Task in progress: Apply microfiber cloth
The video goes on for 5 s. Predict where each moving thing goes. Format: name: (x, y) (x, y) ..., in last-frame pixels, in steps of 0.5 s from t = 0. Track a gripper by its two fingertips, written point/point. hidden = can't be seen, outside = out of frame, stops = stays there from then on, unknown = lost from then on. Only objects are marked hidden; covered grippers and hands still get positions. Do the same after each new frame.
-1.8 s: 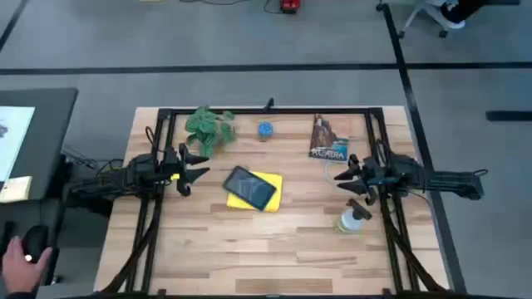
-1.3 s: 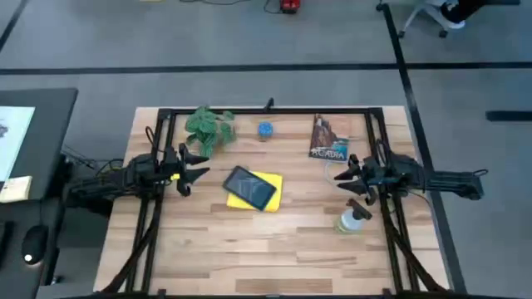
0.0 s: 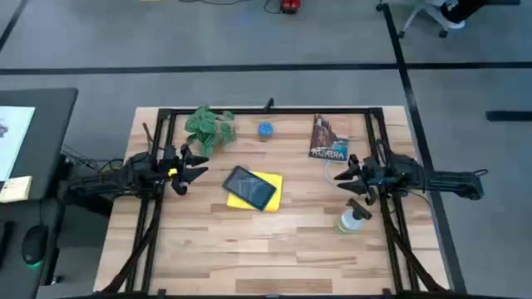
dark tablet: (249, 189) (249, 189) (249, 189) (250, 189) (252, 189) (261, 191) (262, 190) (257, 194) (246, 213) stops
yellow microfiber cloth: (255, 191) (255, 191) (255, 191) (255, 191) (256, 191) (264, 192) (268, 190) stops
left gripper: (209, 169)/(209, 159) (220, 182)/(220, 177) (223, 191)/(223, 186) (227, 189)/(227, 185) (234, 189)/(233, 185) (241, 192)/(241, 187) (241, 190)/(241, 186) (238, 185)/(238, 182) (230, 179)/(230, 176) (220, 201)/(220, 198) (235, 205)/(235, 201)

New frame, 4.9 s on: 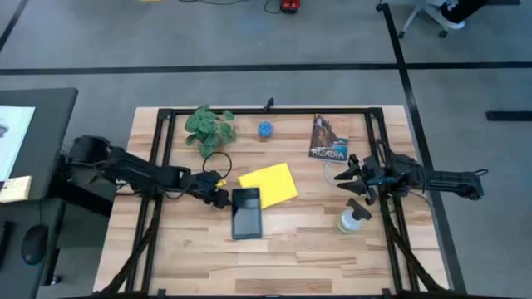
dark tablet: (246, 213) (255, 216) (260, 215) (263, 216) (267, 219) (273, 222) stops
yellow microfiber cloth: (269, 186) (271, 185) (273, 185) (275, 185) (278, 186) (282, 187) stops
left gripper: (232, 204)/(232, 201) (248, 207)/(249, 203) (256, 203)/(257, 200) (261, 201)/(261, 198) (263, 202)/(264, 199) (267, 205)/(268, 201) (264, 203)/(265, 200) (258, 201)/(260, 198) (262, 203)/(263, 200) (265, 206)/(267, 202) (267, 207)/(269, 204)

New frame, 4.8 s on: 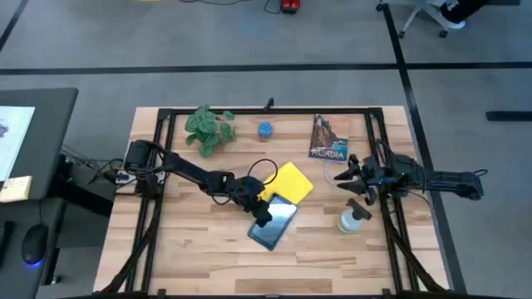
dark tablet: (273, 222) (274, 222) (282, 223) (287, 226) (288, 227) (284, 223) (281, 220) (281, 220) (281, 220) (282, 215) (284, 209)
yellow microfiber cloth: (284, 187) (285, 187) (290, 187) (292, 188) (293, 188) (293, 187) (293, 186) (293, 186) (293, 186) (294, 183) (296, 179)
left gripper: (267, 207)/(269, 203) (268, 207)/(270, 204) (275, 210)/(276, 207) (278, 214)/(279, 211) (277, 216)/(279, 213) (273, 212)/(276, 209) (269, 198)/(272, 195) (267, 217)/(270, 215) (271, 245)/(274, 243) (273, 244)/(277, 242) (275, 236)/(279, 234)

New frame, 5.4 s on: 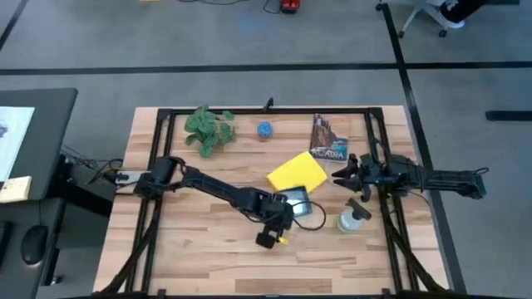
dark tablet: (286, 204) (288, 189) (287, 190) (287, 190) (288, 191) (288, 191) (288, 192) (293, 194) (295, 194) (269, 190) (269, 190)
left gripper: (277, 229)/(280, 228) (278, 209)/(282, 208) (280, 193)/(283, 191) (265, 177)/(269, 175) (266, 179)/(269, 177) (270, 179)/(274, 178) (274, 181)/(277, 179) (274, 184)/(277, 183) (274, 187)/(278, 185) (263, 182)/(268, 180) (248, 186)/(257, 180)

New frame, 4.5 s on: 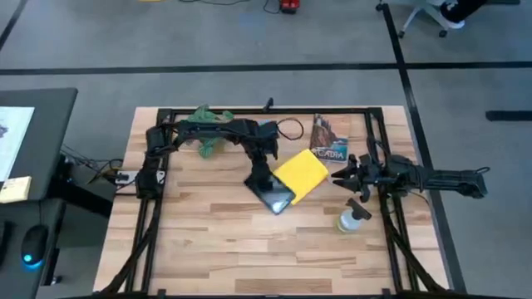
dark tablet: (269, 190) (269, 190) (269, 190) (269, 190) (268, 186) (268, 184) (268, 184) (269, 183) (269, 183) (269, 183) (275, 181)
left gripper: (263, 182)/(268, 180) (248, 186)/(257, 180) (255, 192)/(268, 184) (261, 197)/(279, 187) (259, 193)/(281, 183) (258, 191)/(281, 181) (259, 188)/(282, 179) (261, 187)/(283, 180) (246, 189)/(252, 186) (247, 190)/(249, 187) (257, 187)/(258, 184)
right gripper: (332, 182)/(331, 175) (332, 182)/(331, 175) (332, 182)/(331, 175) (332, 182)/(331, 175) (332, 182)/(331, 175) (332, 182)/(331, 175) (332, 182)/(330, 176) (332, 181)/(330, 176) (330, 178)/(329, 173) (324, 171)/(325, 166) (317, 173)/(319, 168)

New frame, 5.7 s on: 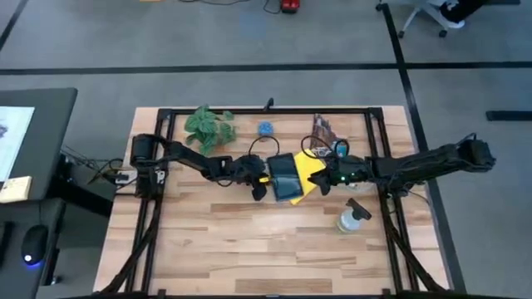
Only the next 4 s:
left gripper: (271, 182)/(272, 178) (278, 186)/(279, 181) (285, 190)/(286, 185) (289, 192)/(290, 187) (287, 191)/(288, 186) (286, 190)/(287, 185) (281, 192)/(283, 187) (271, 193)/(274, 187) (271, 187)/(275, 177)
right gripper: (308, 179)/(310, 175) (308, 180)/(310, 176) (308, 181)/(310, 177) (306, 183)/(308, 178) (301, 186)/(303, 182) (297, 190)/(298, 186) (296, 194)/(297, 190) stops

